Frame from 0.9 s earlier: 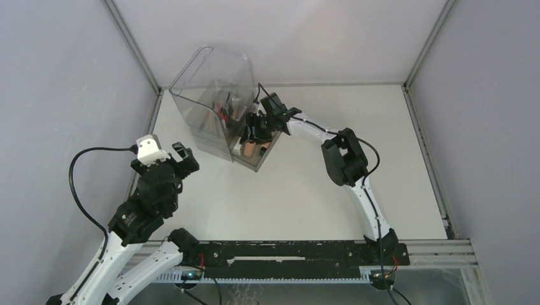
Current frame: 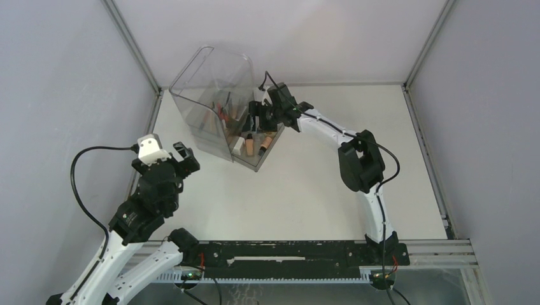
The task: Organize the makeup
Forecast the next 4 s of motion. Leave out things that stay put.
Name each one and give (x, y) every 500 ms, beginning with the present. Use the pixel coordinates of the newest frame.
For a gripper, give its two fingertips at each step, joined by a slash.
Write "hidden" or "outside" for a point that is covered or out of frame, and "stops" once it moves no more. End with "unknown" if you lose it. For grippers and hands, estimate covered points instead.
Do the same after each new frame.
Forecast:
clear organizer drawer: (256, 139) (256, 139) (256, 139) (256, 139) (249, 135) (233, 128) (226, 126) stops
peach tube with black cap: (265, 146) (265, 146) (265, 146) (265, 146) (258, 140) (240, 132) hidden hidden hidden
robot's left gripper: (164, 159)/(190, 148) (166, 158)/(192, 148) (146, 105)/(174, 92) (156, 77)/(178, 64) (174, 82)/(194, 73) (175, 83)/(194, 74) (173, 86)/(193, 77) (149, 78)/(175, 68) (198, 137)/(223, 136)
robot's right gripper: (243, 131)/(256, 131) (259, 143)/(270, 143) (287, 156)/(287, 156) (280, 163)/(280, 163) (258, 147)/(258, 147) (246, 134)/(246, 134) (248, 141)/(248, 141) (293, 116)/(300, 119) (364, 114)/(388, 126)

